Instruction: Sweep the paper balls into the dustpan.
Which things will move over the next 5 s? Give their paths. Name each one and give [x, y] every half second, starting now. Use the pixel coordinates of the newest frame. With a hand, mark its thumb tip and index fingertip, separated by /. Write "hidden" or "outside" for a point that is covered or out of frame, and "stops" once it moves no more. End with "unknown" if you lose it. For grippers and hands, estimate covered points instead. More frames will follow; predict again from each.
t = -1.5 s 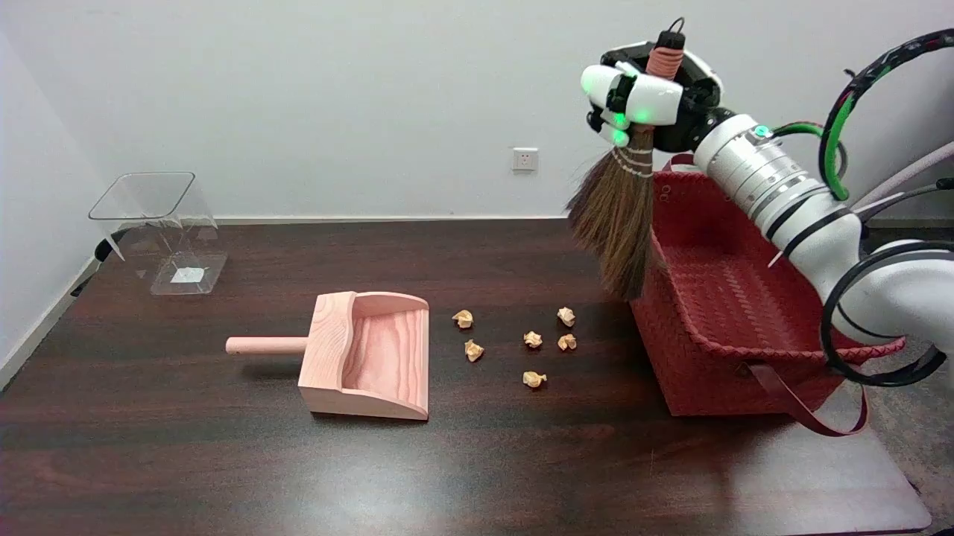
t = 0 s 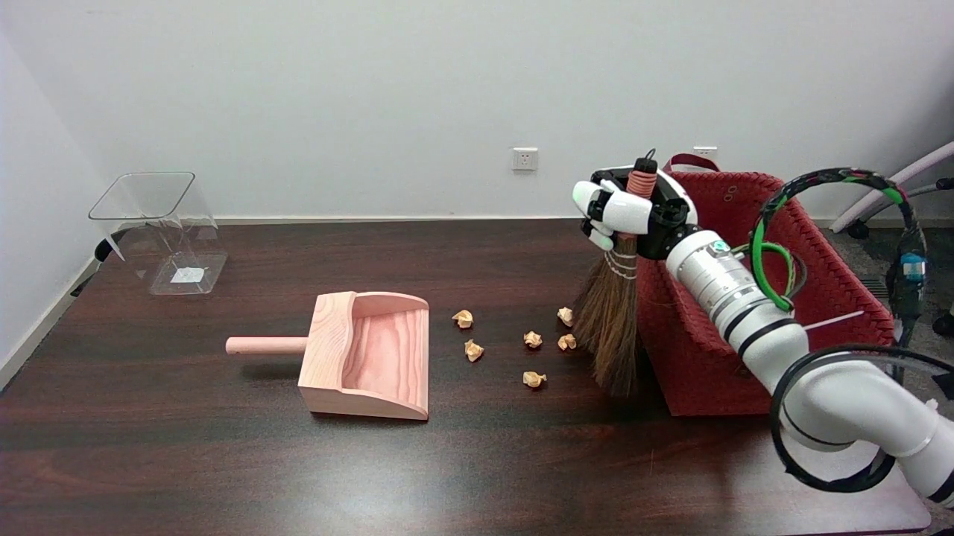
brown straw hand broom: [620, 280] [609, 282] [608, 267] [603, 274] [587, 297] [563, 316] [517, 311] [471, 306] [457, 288] [450, 267] [443, 246]
crumpled paper ball: [473, 351] [473, 351] [473, 351] [473, 351] [473, 351] [469, 352] [451, 357] [433, 362] [420, 368] [409, 373] [398, 378]
crumpled paper ball: [532, 339] [532, 339] [532, 339] [532, 339] [532, 339] [524, 340] [484, 345] [443, 350] [421, 350] [403, 348] [385, 345]
crumpled paper ball: [534, 380] [534, 380] [534, 380] [534, 380] [534, 380] [527, 380] [493, 383] [460, 385] [446, 385] [438, 385] [429, 384]
crumpled paper ball: [565, 316] [565, 316] [565, 316] [565, 316] [559, 317] [544, 322] [499, 341] [453, 360] [434, 364] [421, 364] [408, 365]
crumpled paper ball: [566, 342] [566, 342] [566, 342] [566, 342] [564, 342] [553, 345] [508, 357] [462, 370] [449, 372] [444, 371] [438, 371]
white robot hand: [577, 192]/[602, 182] [564, 197]/[590, 187] [556, 188]/[579, 179] [544, 204]/[565, 194] [520, 228]/[542, 218] [490, 245]/[514, 236] [449, 237]/[474, 228] [408, 228]/[434, 219] [392, 211]/[419, 201] [383, 191]/[409, 180] [374, 171]/[400, 159]

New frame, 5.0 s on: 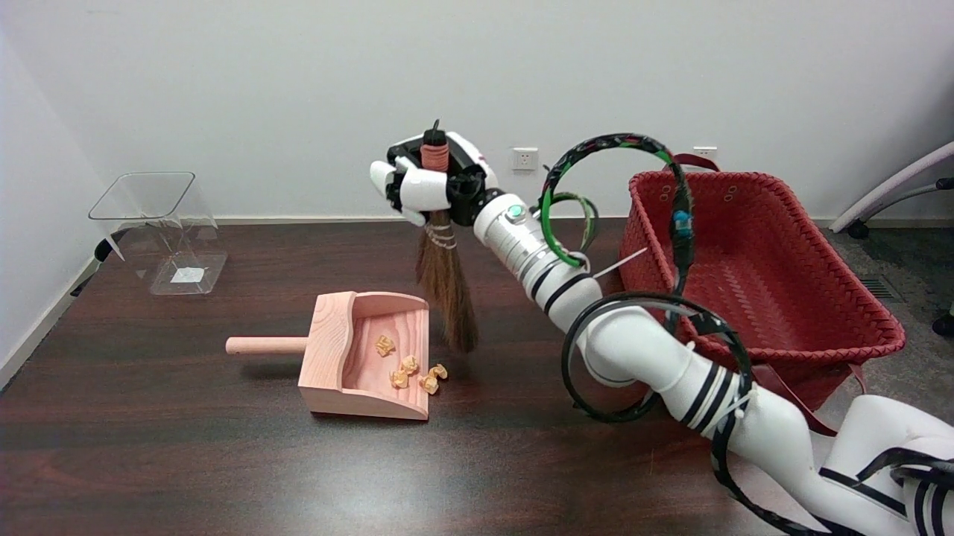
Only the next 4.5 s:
brown straw hand broom: [443, 246] [465, 251] [487, 256] [494, 271] [474, 297] [437, 305] [404, 300] [386, 292] [402, 250] [431, 207]
crumpled paper ball: [398, 378] [398, 378] [398, 378] [398, 378] [398, 378] [398, 378] [361, 381] [347, 378] stops
crumpled paper ball: [385, 345] [385, 345] [385, 345] [385, 345] [385, 345] [385, 345] [363, 345] stops
crumpled paper ball: [429, 384] [429, 384] [429, 384] [429, 384] [429, 384] [429, 384] [396, 390] [388, 393] stops
crumpled paper ball: [408, 365] [408, 365] [408, 365] [408, 365] [408, 365] [408, 365] [370, 377] [361, 381] stops
crumpled paper ball: [438, 371] [438, 371] [438, 371] [438, 371] [438, 371] [437, 372] [406, 385] hidden [402, 386] [402, 386]
white robot hand: [374, 171]/[400, 159] [397, 182]/[421, 170] [419, 192]/[442, 180] [423, 208]/[446, 197] [399, 229]/[424, 217] [368, 228]/[395, 216] [337, 218]/[365, 206] [315, 211]/[343, 198] [317, 185]/[344, 171] [343, 146]/[370, 132]

